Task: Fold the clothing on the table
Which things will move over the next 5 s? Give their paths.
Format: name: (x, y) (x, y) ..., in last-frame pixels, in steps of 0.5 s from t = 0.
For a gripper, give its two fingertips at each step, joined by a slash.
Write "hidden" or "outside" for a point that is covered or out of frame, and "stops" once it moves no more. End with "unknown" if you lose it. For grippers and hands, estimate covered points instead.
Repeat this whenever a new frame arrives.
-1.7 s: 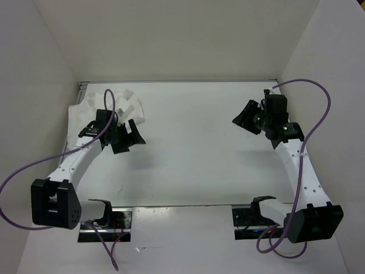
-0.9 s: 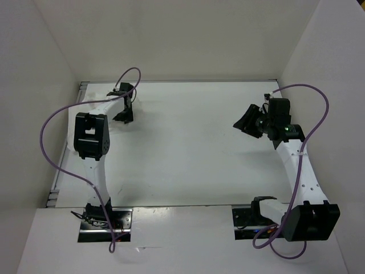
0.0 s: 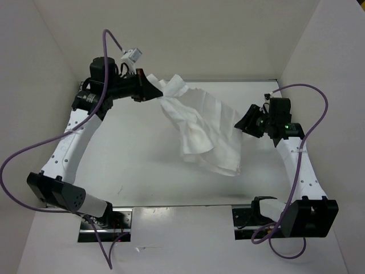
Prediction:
white pleated skirt: (205, 126) (193, 154) (190, 158) (190, 158) (182, 138) (174, 118) (174, 118) (177, 114) (184, 117) (191, 124) (191, 124)
robot's left gripper: (163, 93)/(163, 93) (145, 135)/(158, 130) (146, 155)/(159, 153) (141, 167)/(156, 169) (150, 158)/(164, 159) (155, 151)/(169, 151) (154, 154)/(168, 154) (152, 153)/(166, 152) (149, 151)/(163, 147) (159, 159)/(168, 157) (165, 156)/(166, 156)
robot's right gripper: (236, 125)/(243, 129) (235, 129)/(243, 132) (221, 157)/(228, 160) (206, 184)/(216, 187) (205, 157)/(205, 157) (208, 141)/(215, 144) (206, 138)/(212, 139) (199, 135)/(199, 135) (214, 137)/(214, 137) (222, 146)/(222, 146) (221, 146)/(221, 146)

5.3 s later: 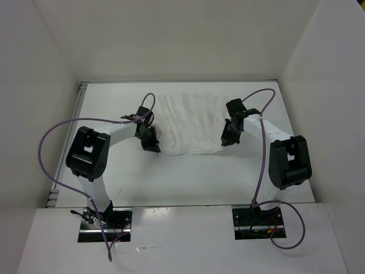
white pleated skirt: (190, 124) (190, 125) (191, 124) (191, 119) (192, 117) (193, 131) (190, 145) (185, 139) (190, 131) (187, 145) (186, 135)
robot's left gripper: (159, 151)/(159, 151) (144, 150)/(157, 145) (152, 150)/(161, 147) (162, 152)/(162, 152) (161, 107)/(161, 107) (156, 100)/(156, 100) (145, 102)/(145, 102) (162, 108)/(162, 108) (161, 108)/(161, 108) (153, 120)/(153, 120) (153, 118)/(153, 118)
robot's right gripper: (224, 145)/(224, 145) (226, 147)/(226, 147) (227, 149)/(227, 149) (218, 154)/(218, 154) (227, 118)/(227, 118) (236, 99)/(236, 99) (244, 118)/(244, 118) (217, 117)/(217, 117) (219, 111)/(219, 111) (224, 130)/(224, 130) (223, 127)/(223, 127)

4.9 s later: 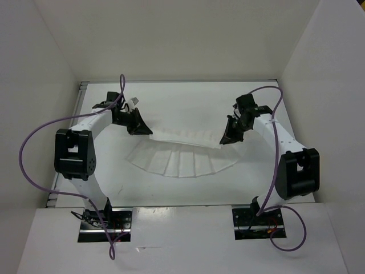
white pleated skirt: (184, 152) (190, 95) (191, 96) (189, 139) (190, 144) (196, 141) (202, 139) (202, 139) (202, 139) (197, 138) (194, 138)
robot's left gripper: (152, 133)/(152, 133) (150, 59)/(150, 59) (152, 139)/(152, 139) (150, 162)/(150, 162) (153, 143)/(153, 143) (156, 135)/(156, 135) (158, 124)/(164, 117) (155, 116)/(161, 110) (163, 125)/(171, 121) (169, 127)/(177, 123) (192, 139)/(194, 139)
robot's right gripper: (222, 143)/(222, 143) (233, 66)/(233, 66) (221, 149)/(221, 149) (225, 184)/(225, 184) (228, 157)/(228, 157) (227, 144)/(227, 144) (228, 129)/(236, 134) (237, 121)/(250, 132) (227, 141)/(241, 151) (230, 150)/(233, 152) (228, 149)/(228, 149)

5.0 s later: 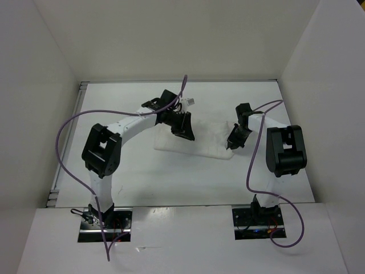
robot's left gripper: (192, 139)/(194, 139) (193, 144)/(193, 144) (195, 148)/(195, 148) (200, 149)/(200, 149) (194, 146)/(194, 146) (188, 134)/(188, 134) (195, 137)/(195, 137) (206, 144)/(206, 144) (174, 112)/(177, 110) (163, 132)/(165, 131) (175, 145)/(177, 144)
robot's right gripper: (228, 149)/(228, 149) (228, 149)/(228, 149) (226, 149)/(226, 149) (217, 128)/(217, 128) (216, 131)/(216, 131) (217, 133)/(217, 133) (216, 133)/(216, 133) (207, 132)/(207, 132) (207, 135)/(207, 135) (206, 136)/(206, 136) (195, 132)/(195, 132)

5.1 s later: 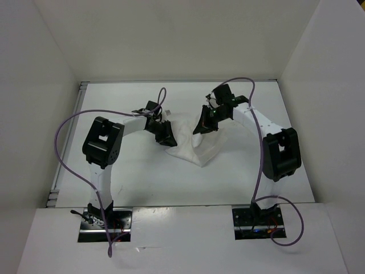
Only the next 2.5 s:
robot's left gripper: (175, 146)/(177, 145) (175, 145)/(177, 144) (166, 135)/(169, 134) (184, 133)/(186, 132) (175, 155)/(177, 154) (175, 153)/(179, 151)
robot's right gripper: (194, 134)/(194, 134) (182, 139)/(182, 139) (171, 128)/(177, 132) (193, 108)/(199, 111) (201, 119)/(207, 123) (205, 122)/(213, 127)

